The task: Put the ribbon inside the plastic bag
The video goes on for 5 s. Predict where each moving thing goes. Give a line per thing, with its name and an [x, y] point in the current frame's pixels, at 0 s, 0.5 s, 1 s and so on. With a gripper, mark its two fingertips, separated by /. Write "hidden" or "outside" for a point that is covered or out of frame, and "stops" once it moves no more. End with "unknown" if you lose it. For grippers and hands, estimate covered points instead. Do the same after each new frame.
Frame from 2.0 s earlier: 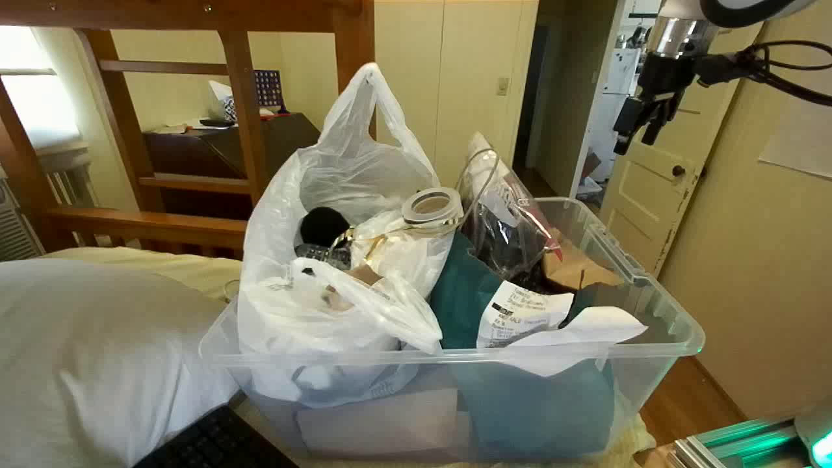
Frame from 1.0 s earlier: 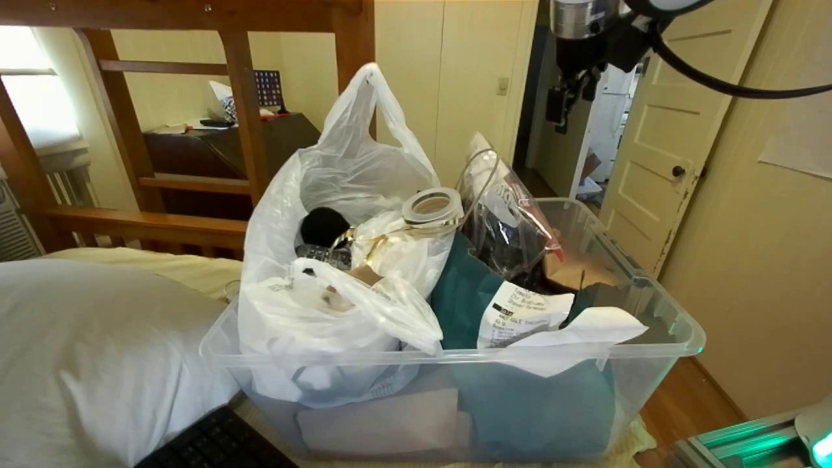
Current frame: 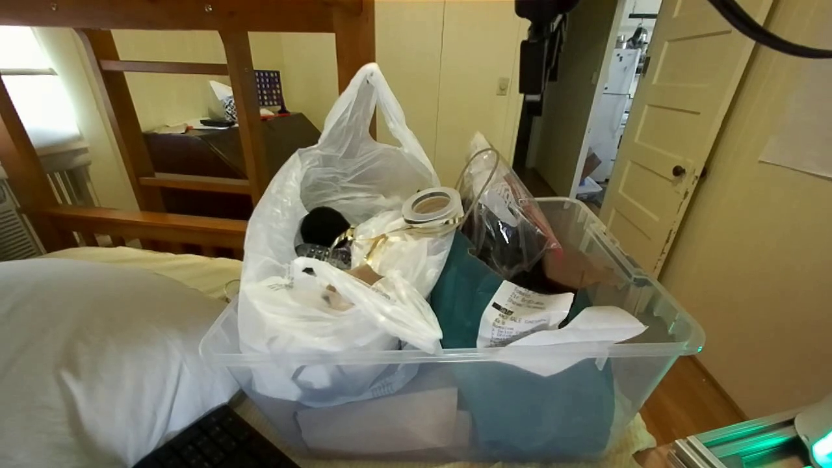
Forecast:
spool of gold ribbon: [432, 212] [432, 212] [432, 212] [432, 212] [432, 212] [432, 212] [432, 212] [433, 214] [418, 188] [399, 156] [326, 95]
gripper: [550, 80]/[534, 112] [447, 118]/[435, 145] [429, 132]/[418, 158] [439, 153]/[429, 179] [450, 169]/[435, 193] [446, 181]/[432, 197] [443, 188]/[434, 199] [443, 192]/[438, 197] [430, 162]/[425, 167] [419, 134]/[413, 139] [355, 98]/[348, 100]

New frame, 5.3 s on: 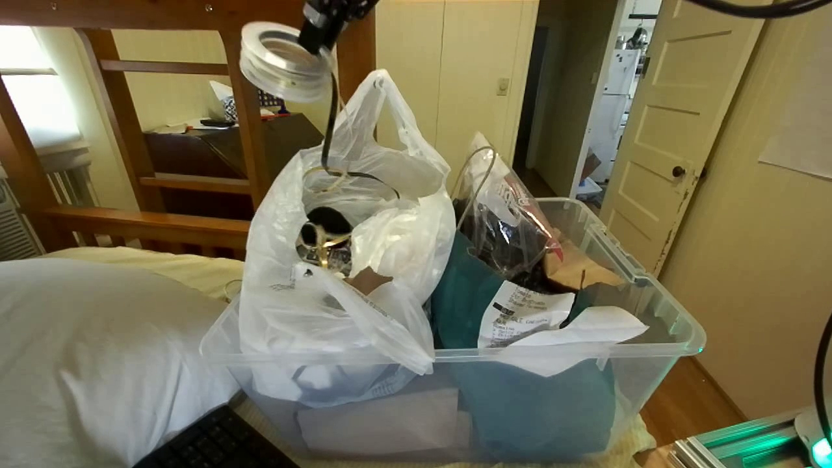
spool of gold ribbon: [286, 62] [321, 60] [356, 58] [382, 138] [369, 191] [339, 220] [353, 230] stops
gripper: [318, 46]/[308, 44] outside [384, 47]/[376, 45] [405, 121]/[398, 123] [387, 176]/[381, 179] [354, 206]/[349, 210] [364, 219]/[360, 223] [369, 207]/[365, 211] [363, 215]/[357, 223] [381, 176]/[362, 192] [362, 136]/[335, 148]

